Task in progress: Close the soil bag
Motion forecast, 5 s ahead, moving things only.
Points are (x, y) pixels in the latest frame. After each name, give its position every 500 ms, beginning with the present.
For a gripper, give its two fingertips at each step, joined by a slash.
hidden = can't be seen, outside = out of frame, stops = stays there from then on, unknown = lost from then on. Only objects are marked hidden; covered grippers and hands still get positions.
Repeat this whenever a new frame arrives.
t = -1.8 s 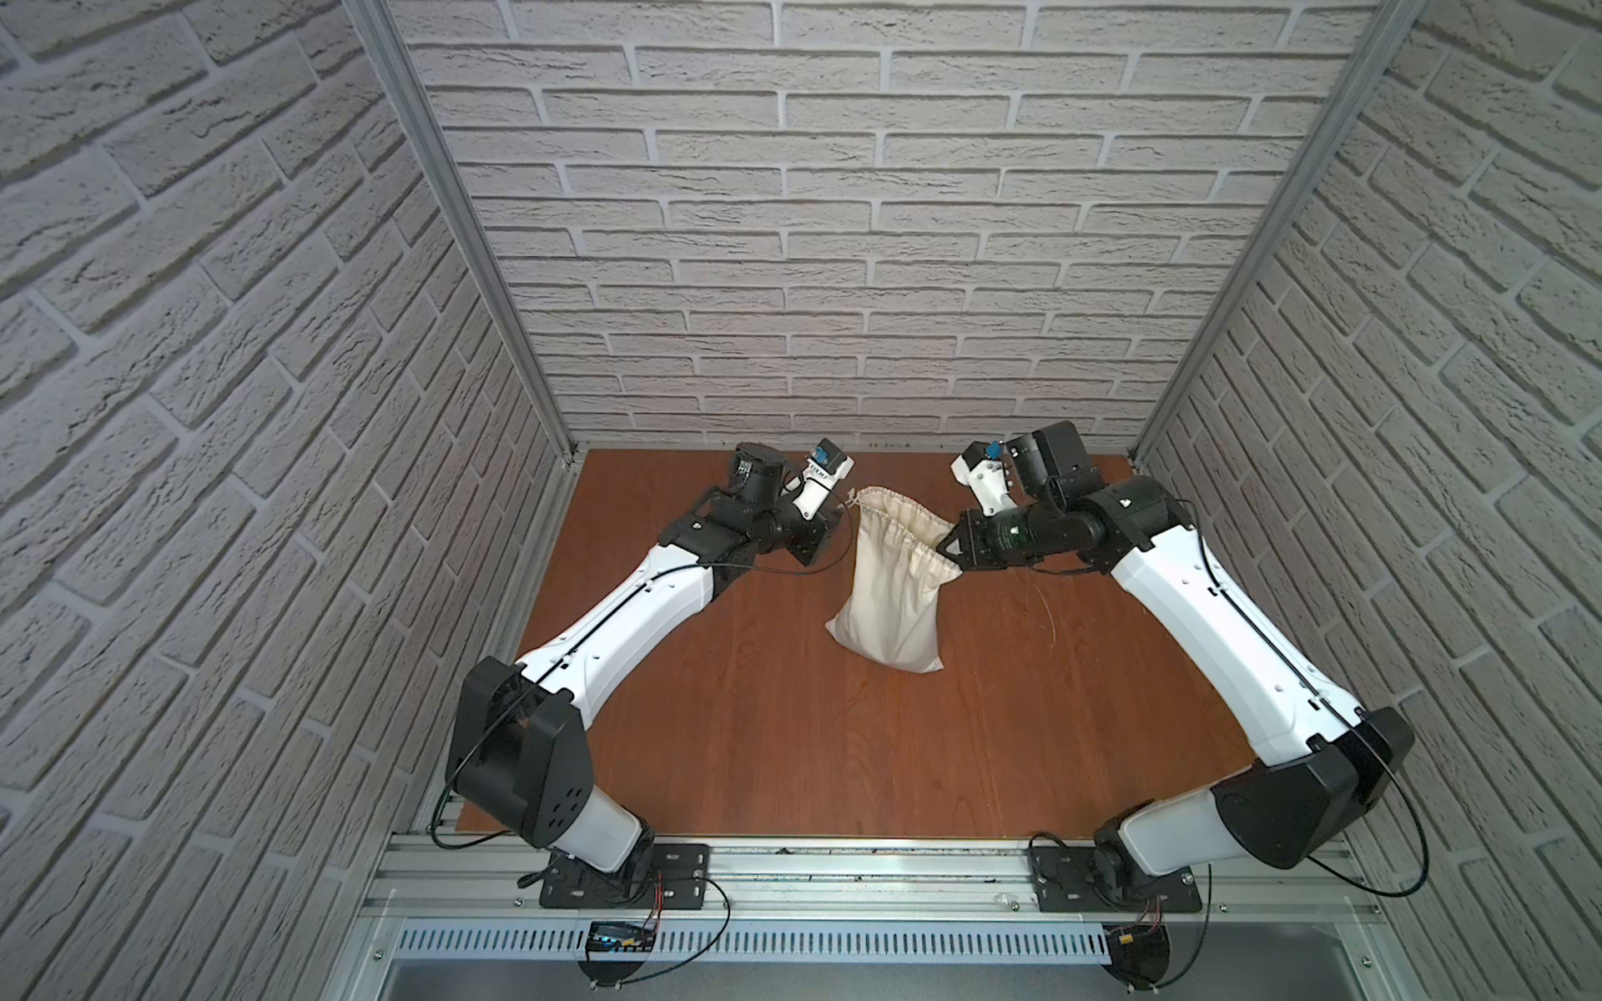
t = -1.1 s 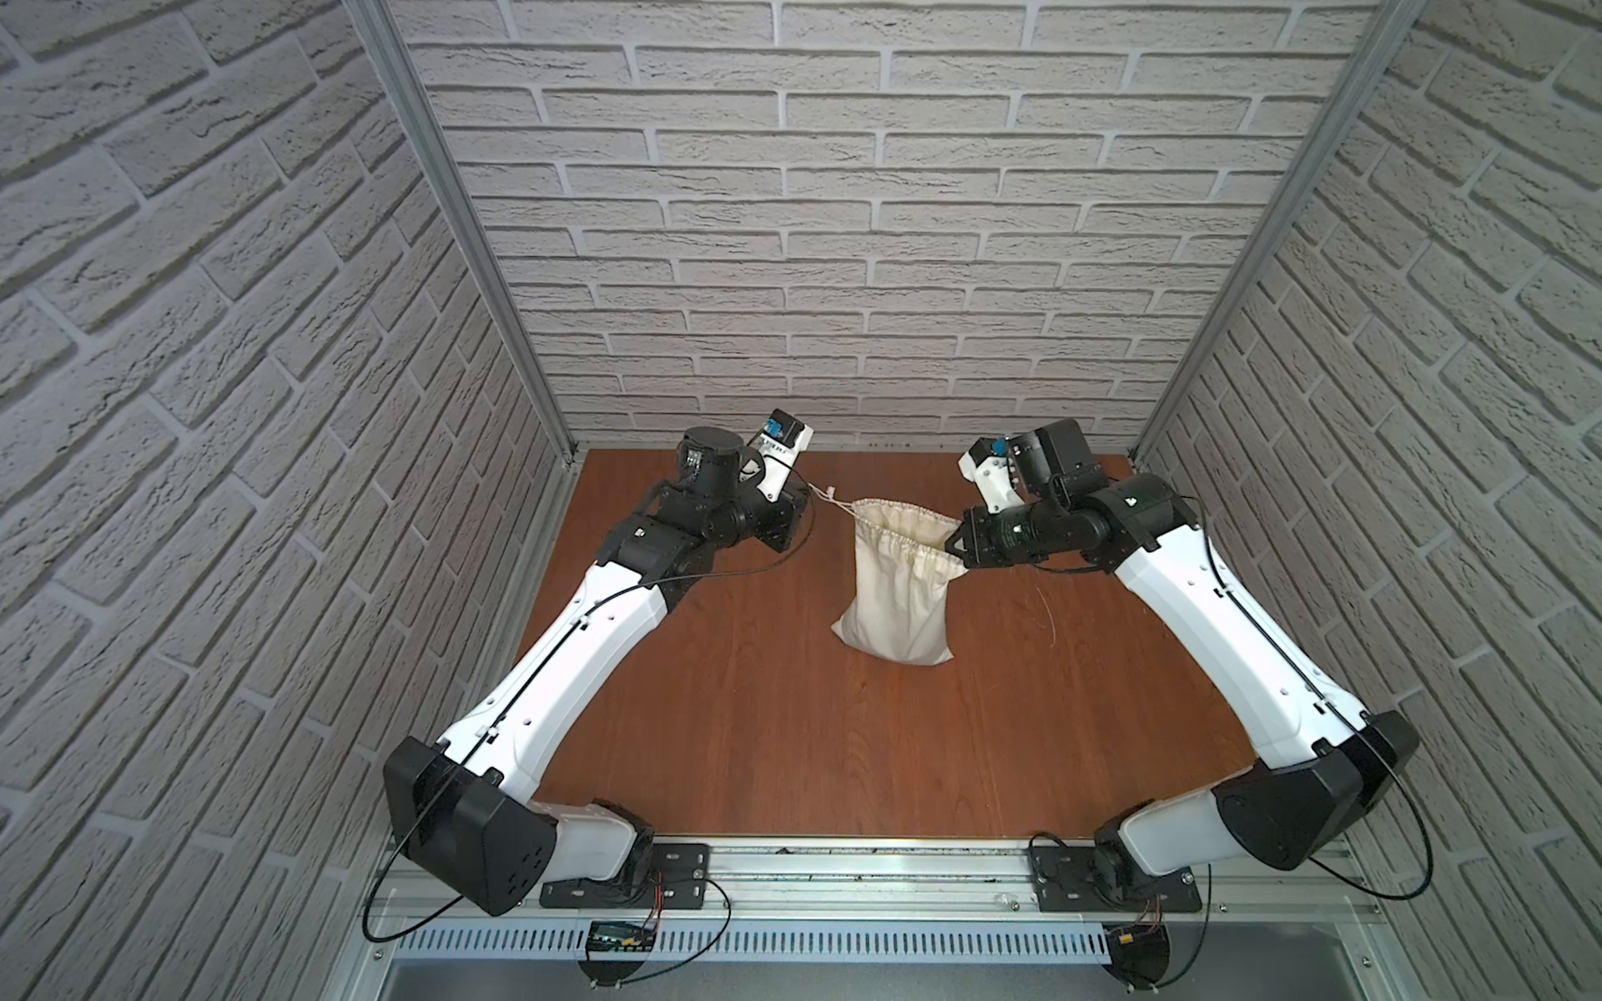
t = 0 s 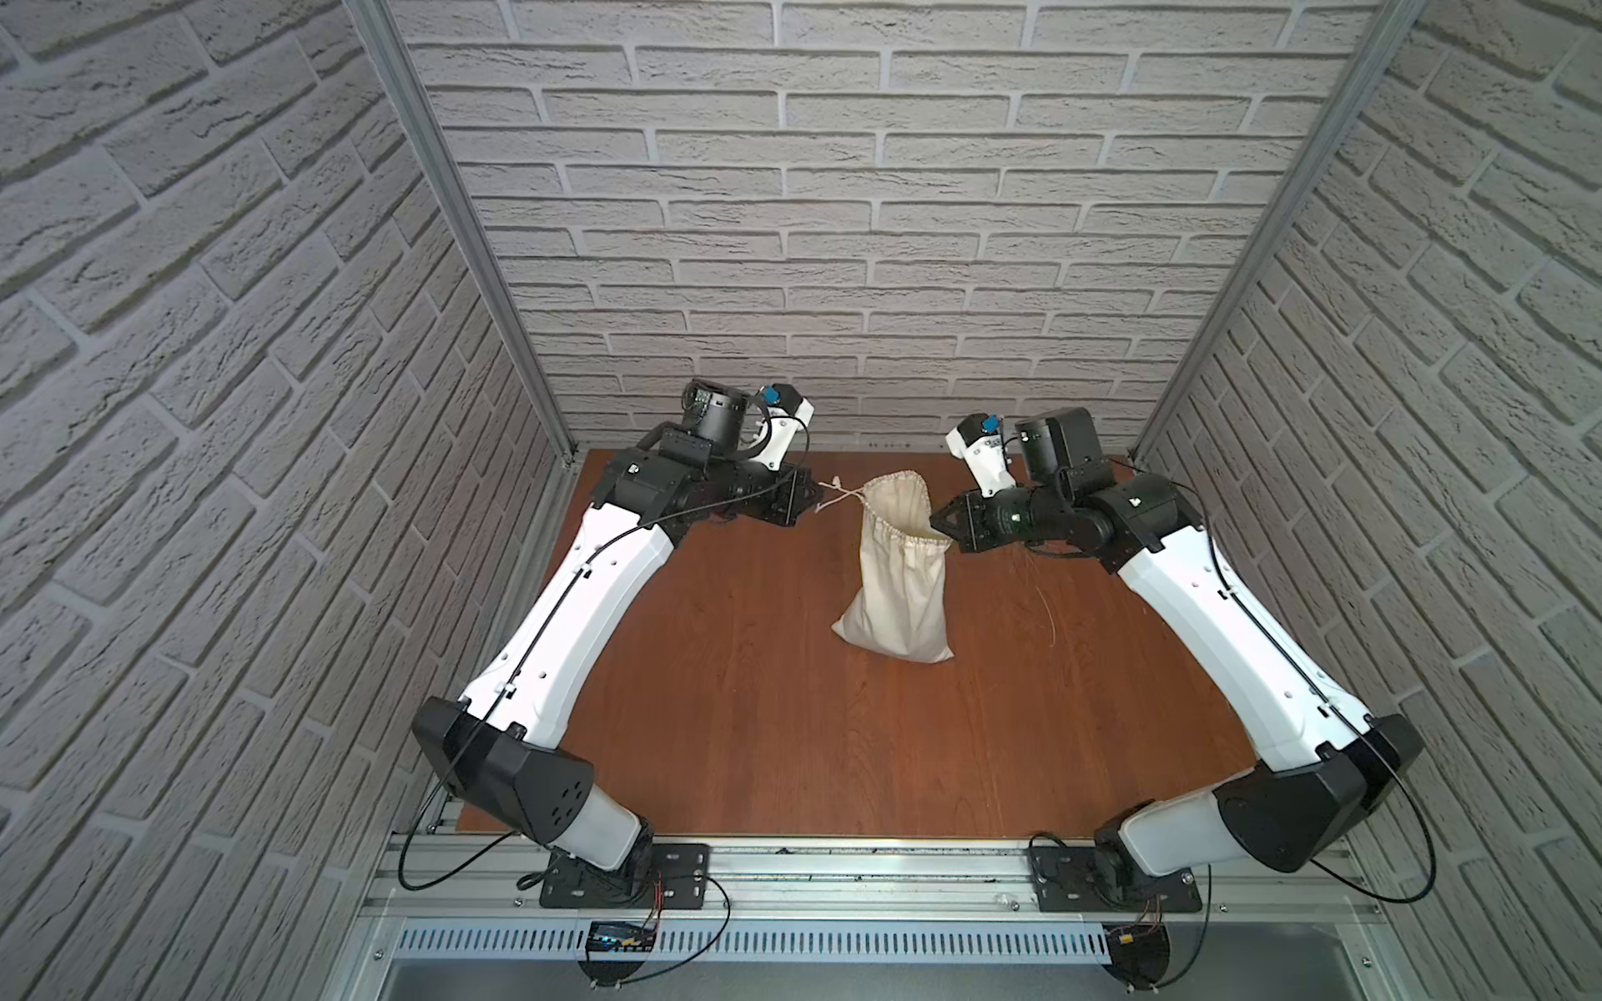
robot's left gripper: (826, 490)/(827, 490) (819, 494)/(820, 494) (824, 495)/(825, 495) (824, 495)/(825, 495) (826, 494)/(827, 494) (825, 494)/(825, 494) (809, 491)/(809, 491) (802, 493)/(803, 494) (794, 493)/(807, 493) (771, 537)/(806, 530) (786, 538)/(816, 533)
robot's right gripper: (930, 522)/(933, 521) (944, 528)/(945, 527) (921, 530)/(946, 518) (848, 537)/(872, 512) (852, 541)/(877, 512) (861, 539)/(866, 533) (858, 542)/(872, 526) (843, 540)/(866, 515) (859, 543)/(861, 541) (851, 554)/(853, 552) (852, 555)/(854, 553)

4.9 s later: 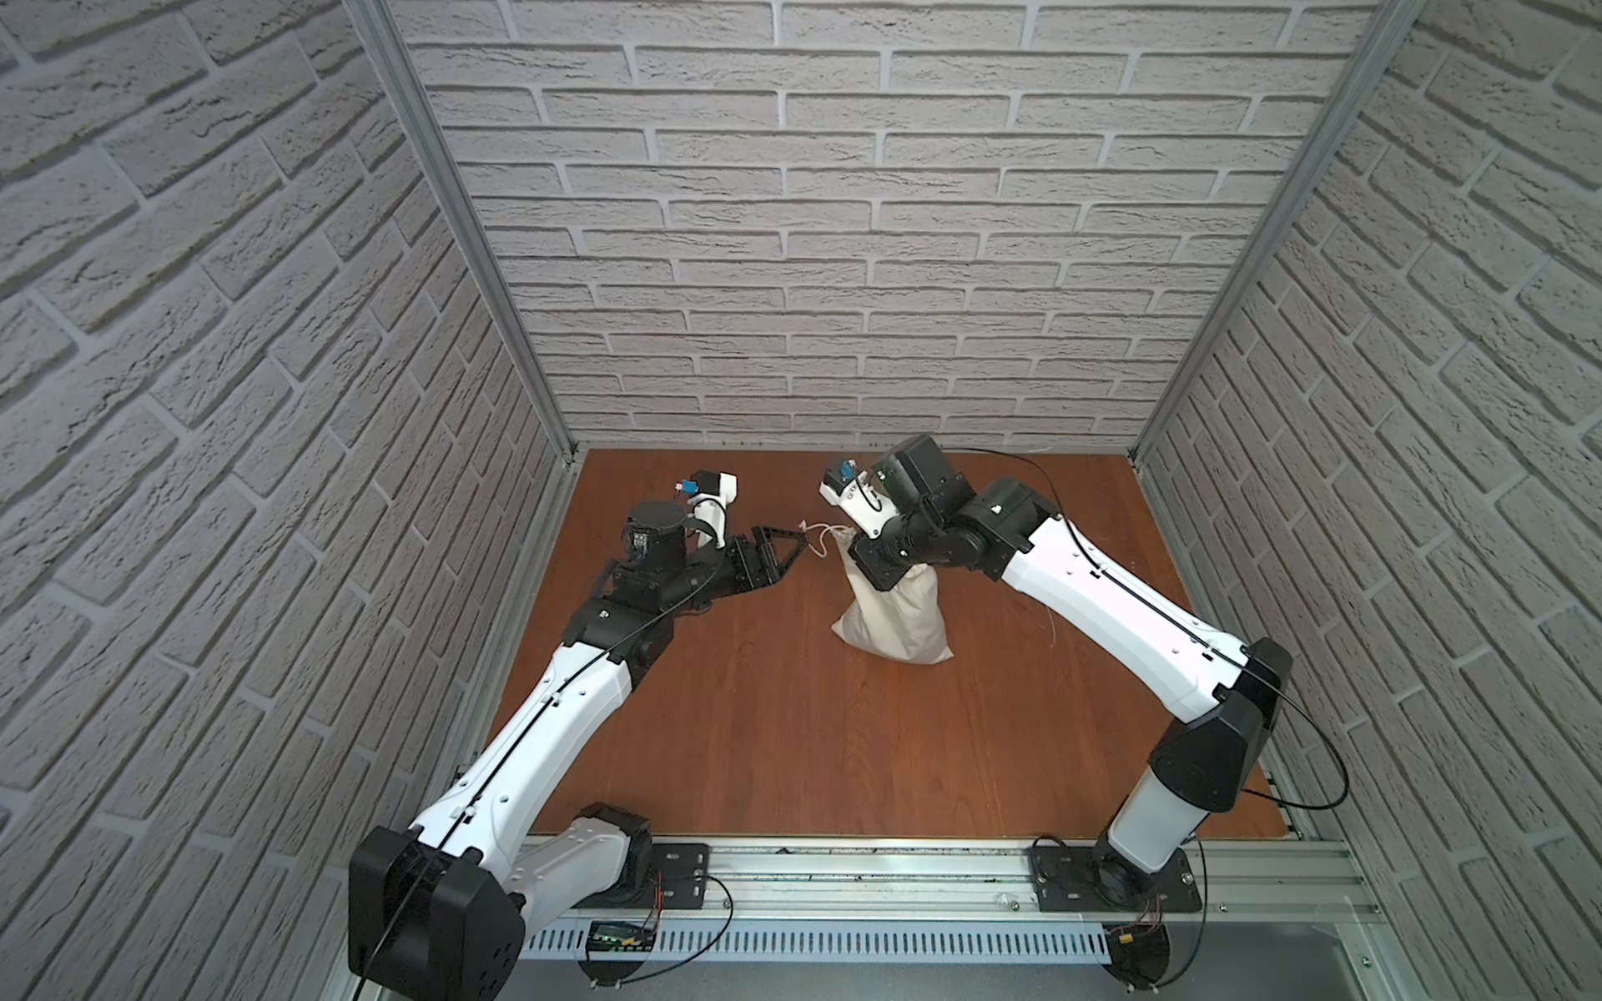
robot's left gripper: (780, 544)/(811, 536) (803, 538)/(829, 534) (806, 547)/(831, 542) (815, 525)/(835, 520) (807, 520)/(808, 520) (809, 486)/(810, 486) (818, 481)/(818, 481) stops
robot's right gripper: (851, 555)/(853, 553) (854, 555)/(856, 553) (855, 556)/(857, 554) (855, 557)/(857, 555) (859, 553)/(861, 552) (864, 549)/(866, 547) (850, 547)/(868, 529) (829, 523)/(841, 507) (808, 520)/(809, 518) (824, 523)/(833, 510) (804, 511)/(816, 492)

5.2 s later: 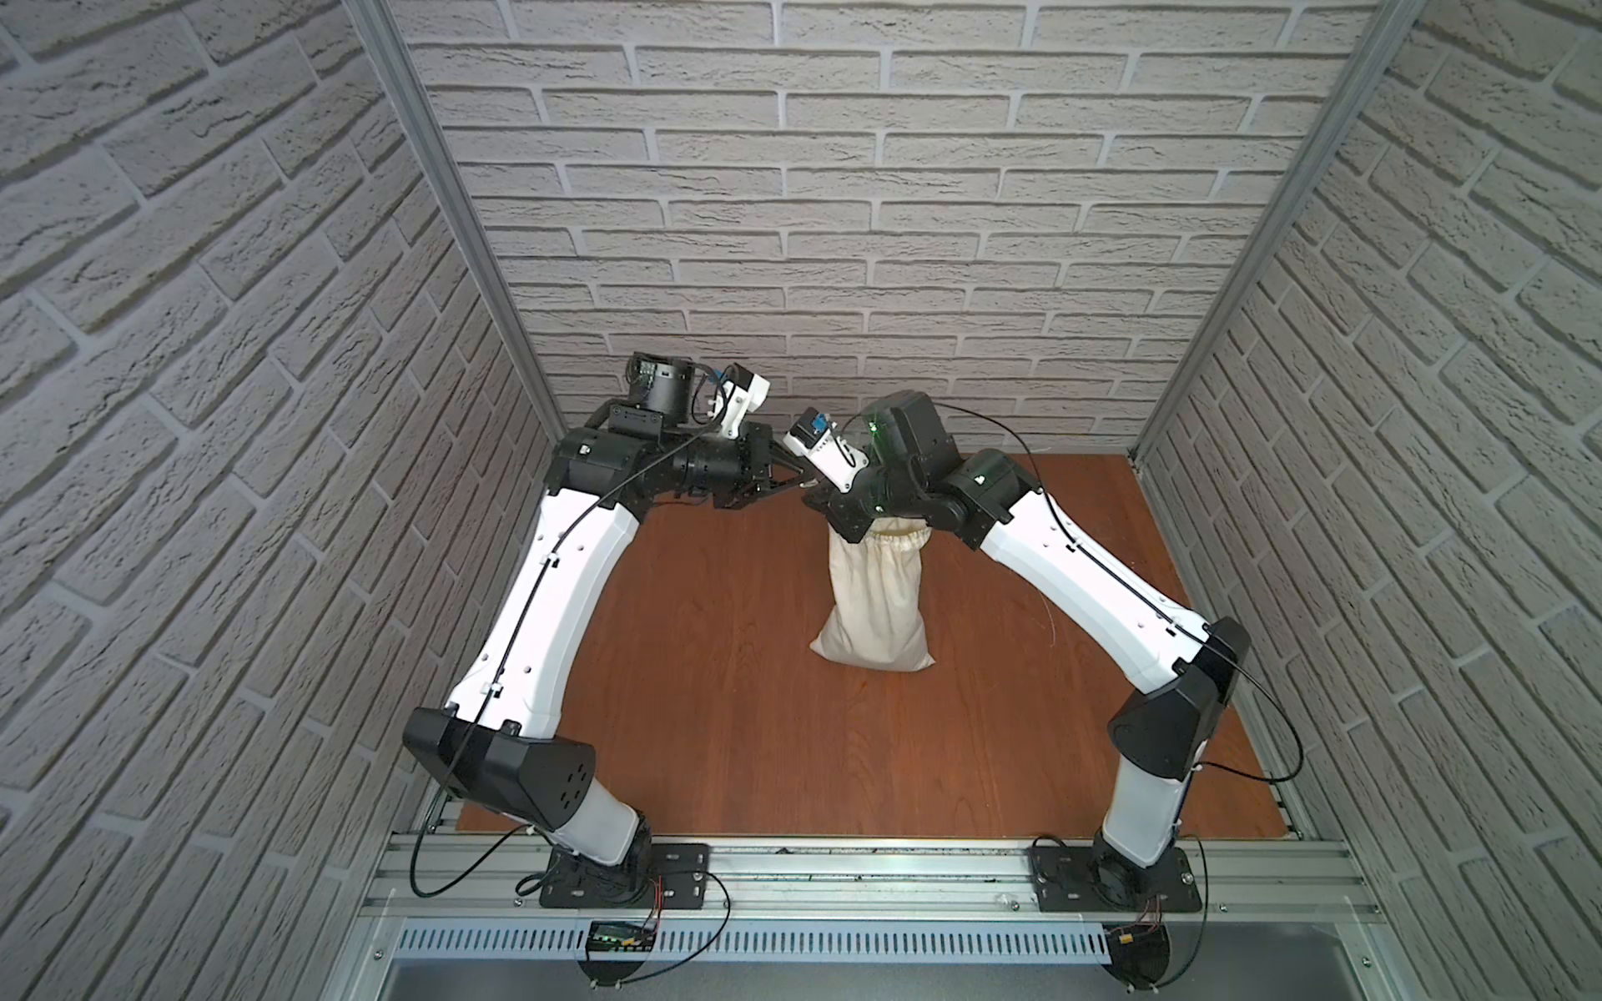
robot's left gripper: (821, 471)/(821, 470) (817, 454)/(818, 454) (814, 435)/(814, 435) (814, 408)/(814, 408) (810, 400)/(811, 399) (809, 403)/(809, 403) (800, 405)/(801, 404) (792, 399)/(793, 398) (787, 426)/(787, 425) (765, 452)/(766, 452) (761, 443)/(762, 443)
robot's right gripper: (804, 502)/(808, 496) (819, 488)/(821, 487) (837, 496)/(840, 493) (845, 492)/(847, 489) (854, 493)/(857, 490) (865, 492)/(870, 487) (864, 508)/(873, 499) (894, 520)/(900, 513) (906, 528)/(914, 524) (895, 590)/(915, 580) (902, 605)/(949, 579)

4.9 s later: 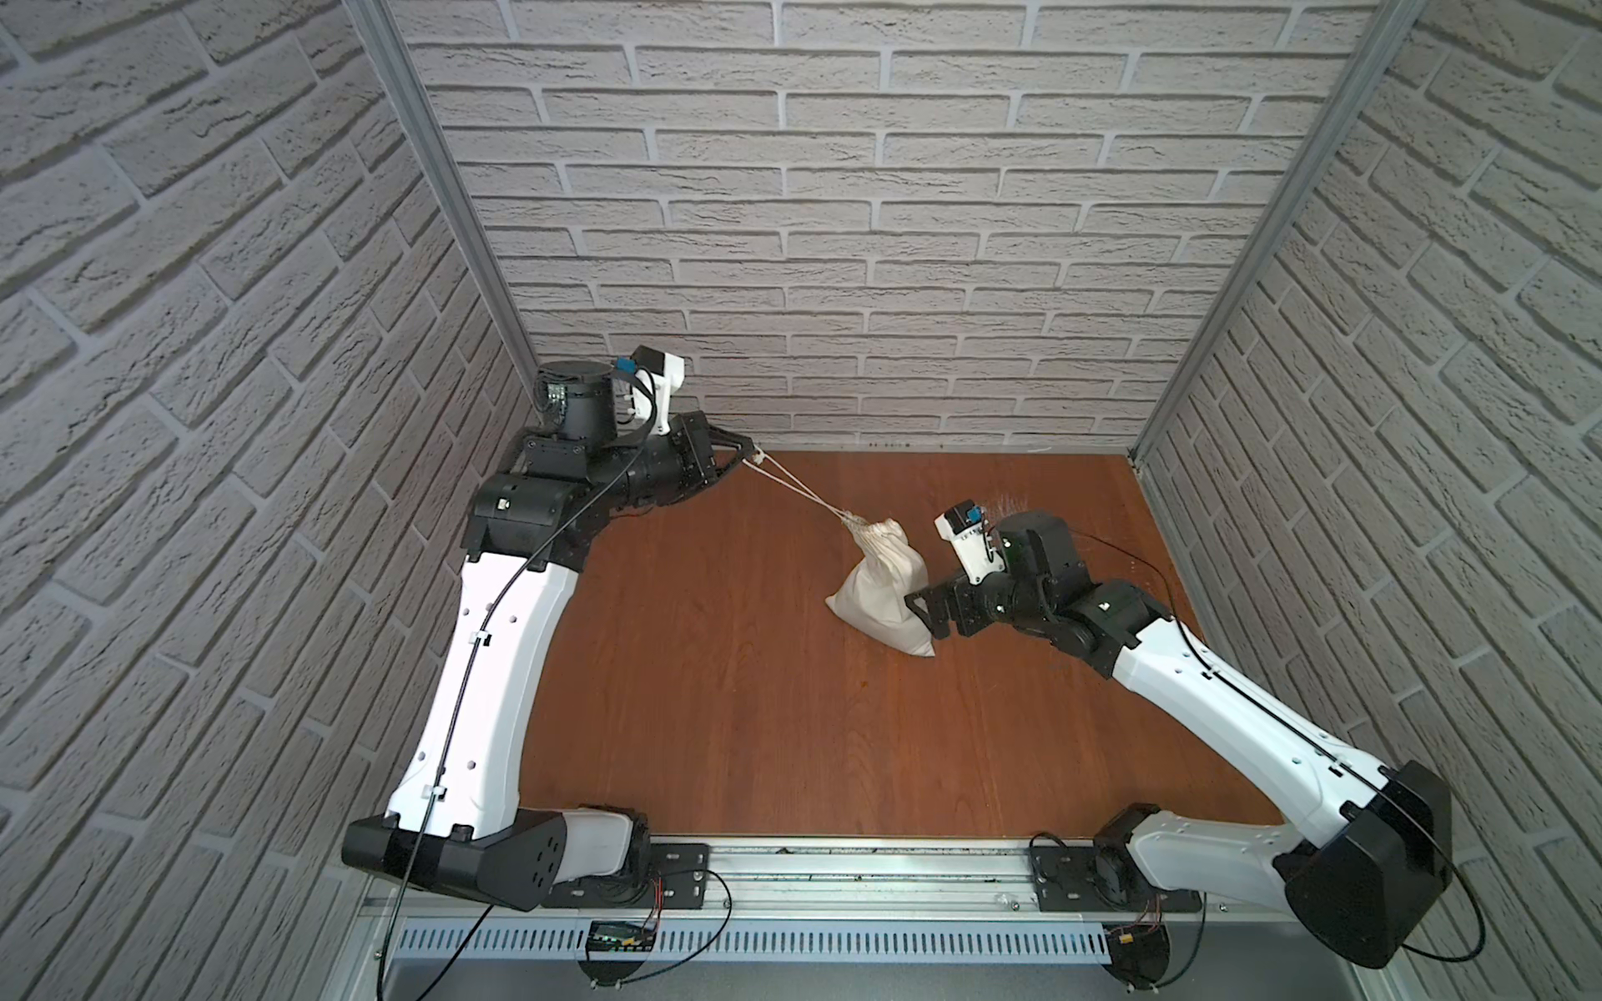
beige drawstring cloth bag: (884, 586) (884, 588) (881, 588) (883, 590) (884, 591) (886, 593) (881, 590) (868, 599) (861, 563) (874, 510) (900, 470)
robot's left gripper: (761, 443)/(762, 443) (756, 439)/(757, 438) (724, 450)/(725, 449) (700, 508)/(701, 507) (733, 592)/(734, 591) (725, 624)/(729, 623) (715, 604)/(768, 592) (703, 601)/(754, 590) stops
robot's right gripper: (906, 602)/(954, 576) (871, 574)/(913, 551) (877, 588)/(908, 572) (891, 580)/(893, 579) (896, 577)/(897, 577) (891, 577)/(892, 577) (880, 580)/(881, 580) (864, 597)/(865, 597) (863, 580)/(865, 579) (873, 472)/(874, 471) (918, 451)/(920, 451)

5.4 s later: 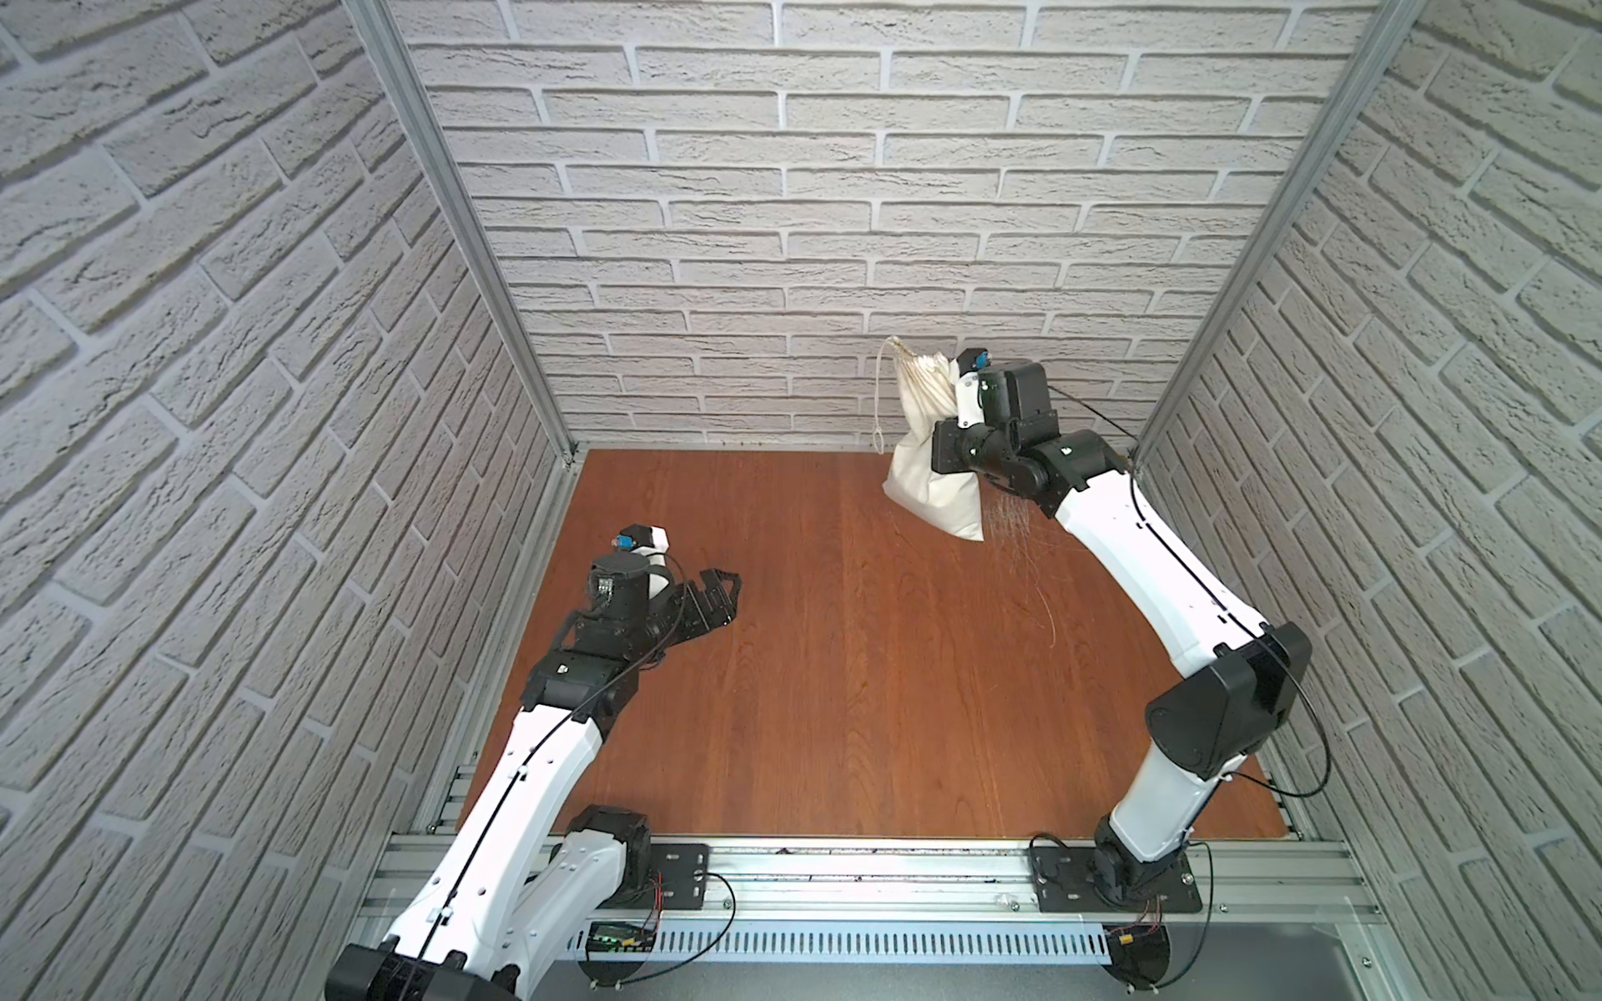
beige drawstring cloth bag: (934, 450) (921, 461) (921, 475) (930, 495) (938, 512) (945, 520) (949, 528) (935, 530) (923, 531) (914, 533) (904, 538)
robot's right gripper: (934, 434)/(936, 434) (921, 446)/(923, 446) (926, 458)/(927, 458) (939, 486)/(941, 486) (956, 493)/(958, 493) (975, 504)/(976, 504) (972, 529)/(974, 528) (950, 532)/(952, 531) (922, 534)/(927, 529) (907, 536)/(914, 530) (886, 549)/(909, 532)

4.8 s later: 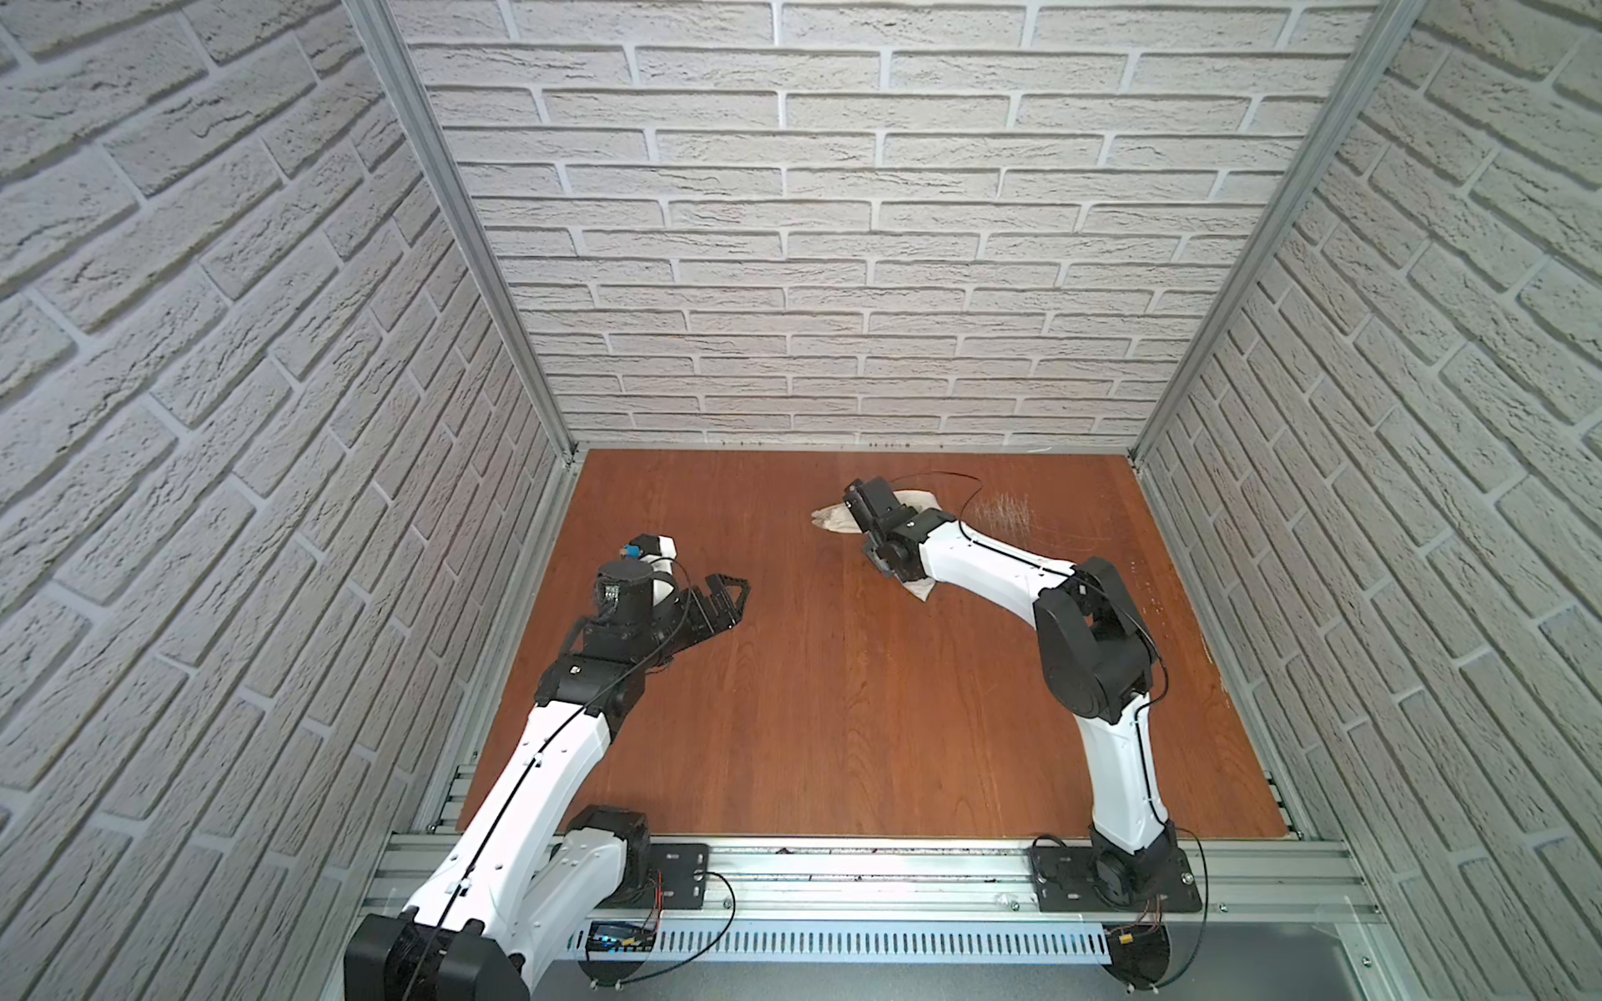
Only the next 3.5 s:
robot's left gripper: (703, 601)/(750, 580) (702, 603)/(749, 583) (701, 604)/(749, 583) (698, 603)/(746, 582) (690, 603)/(738, 580) (672, 566)/(724, 543) (608, 560)/(665, 539) (604, 572)/(660, 558)
robot's right gripper: (894, 542)/(910, 529) (872, 560)/(912, 532) (866, 571)/(909, 541) (866, 570)/(910, 547) (913, 525)/(953, 520) (1014, 526)/(1064, 534) (1036, 582)/(1091, 592) (1037, 580)/(1091, 587)

